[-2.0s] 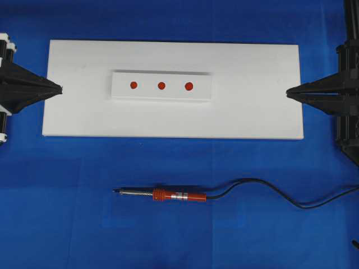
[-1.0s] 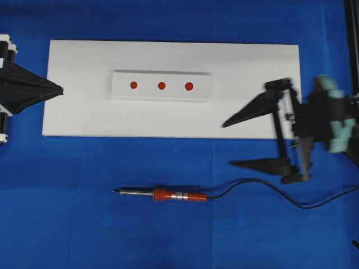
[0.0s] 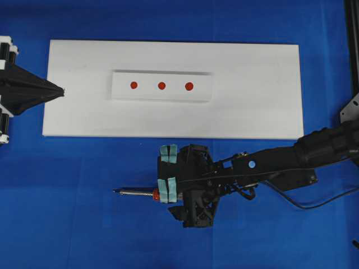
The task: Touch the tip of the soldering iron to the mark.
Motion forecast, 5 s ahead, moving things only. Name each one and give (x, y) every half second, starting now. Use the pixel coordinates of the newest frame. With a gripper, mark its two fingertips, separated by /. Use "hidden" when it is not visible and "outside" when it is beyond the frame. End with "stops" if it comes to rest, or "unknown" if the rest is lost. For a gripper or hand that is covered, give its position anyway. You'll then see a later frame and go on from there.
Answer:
red-handled soldering iron: (164, 195) (164, 195) (164, 197) (165, 198) (169, 173) (173, 147) (177, 122) (180, 79) (181, 68) (198, 74) (201, 75)
robot's left gripper: (63, 88)/(63, 92) (64, 89)/(64, 93) (64, 89)/(64, 93) (63, 89)/(63, 93) (63, 96)/(62, 99) stops
robot's right gripper: (169, 214)/(172, 180) (169, 217)/(172, 187) (170, 204)/(170, 200) (172, 204)/(172, 199) (182, 190)/(183, 185) (181, 188)/(181, 183) (188, 126)/(189, 121) (190, 79)/(190, 74) (190, 70)/(191, 65) (213, 77)/(213, 72) (212, 78)/(213, 73)

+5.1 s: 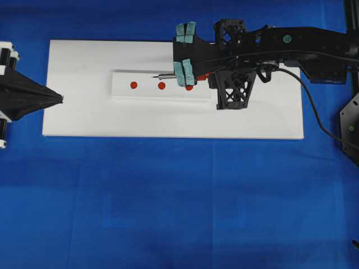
red-handled soldering iron: (201, 75) (200, 75) (193, 76) (181, 82) (181, 83) (181, 83) (181, 83) (179, 75) (181, 64) (189, 68) (201, 76)
robot's right gripper: (212, 78)/(212, 73) (211, 77)/(211, 72) (201, 79)/(202, 74) (189, 84)/(189, 80) (188, 85)/(188, 81) (188, 85)/(188, 81) (188, 85)/(189, 81) (185, 78)/(186, 73) (188, 65)/(189, 60) (209, 71)/(210, 66) (222, 75)/(223, 69)

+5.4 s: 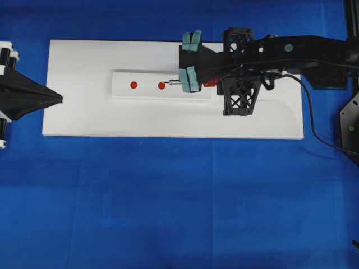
red-handled soldering iron: (210, 82) (208, 86) (207, 86) (207, 85) (207, 85) (206, 70) (210, 57) (233, 62) (237, 71) (236, 82) (236, 86)
robot's right gripper: (219, 84)/(220, 79) (215, 89)/(216, 85) (215, 88)/(216, 83) (215, 88)/(216, 83) (215, 88)/(216, 83) (215, 78)/(216, 73) (215, 60)/(216, 55) (240, 66)/(241, 61) (248, 72)/(249, 67) (245, 86)/(245, 82) (245, 91)/(245, 87)

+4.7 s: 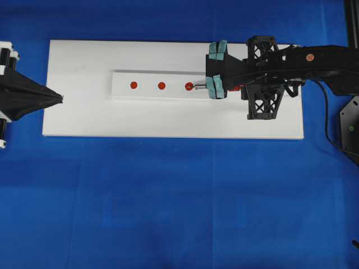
red-handled soldering iron: (236, 86) (236, 87) (236, 87) (236, 87) (235, 81) (237, 69) (236, 69) (223, 111) (210, 152) (197, 188) (180, 190)
robot's right gripper: (244, 89)/(244, 84) (245, 90)/(245, 86) (245, 90)/(245, 86) (244, 90)/(245, 86) (242, 88)/(243, 83) (249, 63)/(250, 58) (246, 73)/(248, 68) (245, 142)/(246, 136) (241, 191)/(242, 186) (203, 192)/(204, 187) (163, 188)/(164, 182)

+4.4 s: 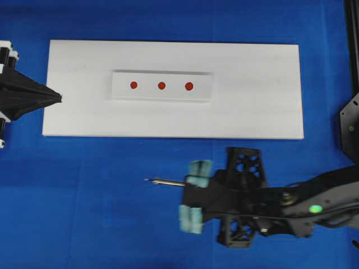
red-handled soldering iron: (200, 188) (182, 190) (165, 191) (164, 191) (162, 192) (163, 197) (163, 199) stops
robot's right gripper: (213, 191)/(214, 186) (164, 189)/(165, 184) (164, 192)/(164, 187) (168, 195)/(169, 190) (165, 196)/(165, 191) (164, 205)/(166, 186) (167, 208)/(172, 172) (176, 196)/(183, 153) (170, 154)/(179, 113) (168, 110)/(179, 69) (227, 97)/(239, 53)

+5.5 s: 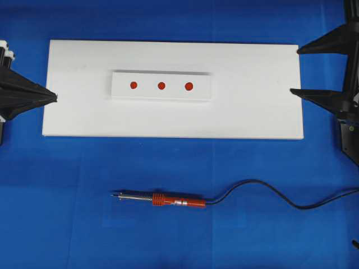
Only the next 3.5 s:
robot's right gripper: (291, 94)/(300, 51) (297, 100)/(306, 59) (297, 100)/(305, 59) (296, 100)/(305, 59) (296, 100)/(305, 60) (296, 101)/(304, 60) stops

